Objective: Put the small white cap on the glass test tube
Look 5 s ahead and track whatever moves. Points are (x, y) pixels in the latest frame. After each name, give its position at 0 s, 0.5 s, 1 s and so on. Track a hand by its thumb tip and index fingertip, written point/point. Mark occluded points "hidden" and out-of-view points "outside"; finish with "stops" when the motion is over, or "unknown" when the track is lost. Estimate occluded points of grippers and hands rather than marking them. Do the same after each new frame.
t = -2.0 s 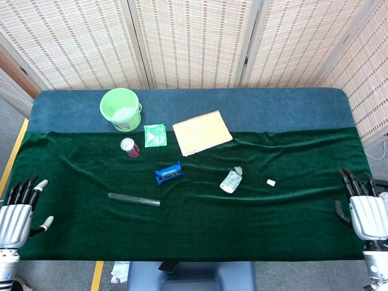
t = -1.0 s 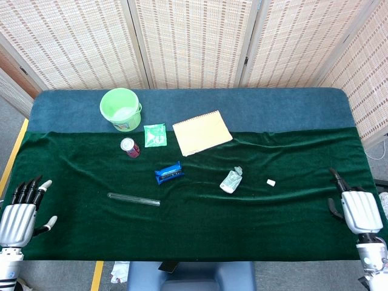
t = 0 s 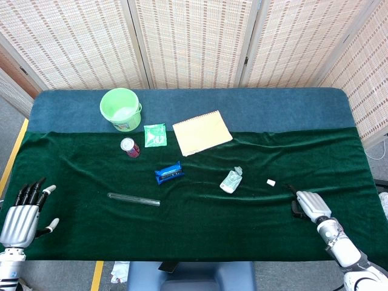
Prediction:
small white cap: (271, 182) (270, 182) (266, 179) (264, 178) stops
left robot hand: (58, 219)/(55, 186) (58, 219)/(55, 186) (58, 218)/(55, 186) (57, 219)/(54, 186) (55, 218)/(52, 186) (56, 219)/(53, 186) (58, 219)/(55, 186) (59, 219)/(56, 187) (59, 220)/(56, 187) (59, 220)/(57, 187) (65, 214)/(64, 183)
right robot hand: (293, 202)/(288, 186) (285, 199)/(275, 184) (281, 196)/(270, 180) (277, 193)/(266, 176) (279, 189)/(268, 172) (278, 199)/(276, 164) (278, 190)/(272, 166) (267, 183)/(264, 168) (265, 182)/(263, 172) stops

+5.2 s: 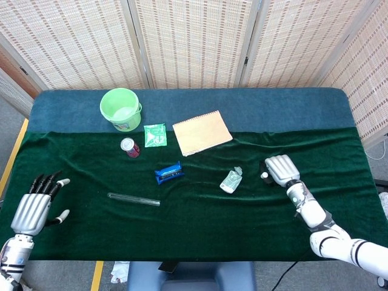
small white cap: (264, 175) (279, 173) (286, 175) (288, 177) (288, 177) (286, 178) (276, 178) (244, 183) (214, 191) (209, 196) (207, 197)
glass test tube: (134, 199) (134, 199) (134, 199) (134, 199) (134, 199) (133, 199) (140, 195) (158, 196) (176, 201) (181, 203) (181, 203)
left robot hand: (68, 210)/(69, 180) (96, 196)/(101, 178) (124, 202)/(130, 188) (137, 203)/(139, 193) (134, 202)/(135, 194) (132, 202)/(133, 195) (140, 198)/(140, 191) (159, 200)/(160, 192) (176, 206)/(177, 197) (181, 207)/(181, 199) (181, 207)/(182, 199)
right robot hand: (266, 179)/(263, 172) (280, 176)/(277, 169) (287, 179)/(284, 171) (289, 181)/(286, 173) (289, 181)/(286, 173) (287, 182)/(284, 175) (278, 182)/(275, 174) (246, 187)/(242, 179) (216, 195)/(211, 186) (211, 200)/(206, 192) (209, 201)/(204, 193)

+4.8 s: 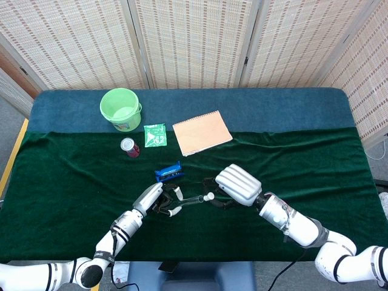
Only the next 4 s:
small white cap: (209, 196) (205, 198) (201, 198) (199, 197) (199, 197) (198, 197) (195, 195) (181, 197) (171, 198)
glass test tube: (181, 203) (181, 203) (181, 203) (181, 203) (179, 201) (175, 199) (169, 197) (154, 194) (146, 194)
left robot hand: (181, 207)/(181, 199) (182, 207)/(182, 199) (182, 207)/(183, 199) (183, 207)/(183, 199) (182, 205)/(182, 197) (181, 203)/(181, 195) (174, 201)/(174, 193) (158, 199)/(158, 191) (146, 197)/(148, 191)
right robot hand: (211, 201)/(206, 192) (207, 201)/(202, 193) (204, 202)/(198, 193) (202, 201)/(196, 193) (200, 201)/(195, 193) (197, 200)/(192, 192) (202, 193)/(193, 184) (221, 183)/(205, 165) (250, 177)/(235, 158)

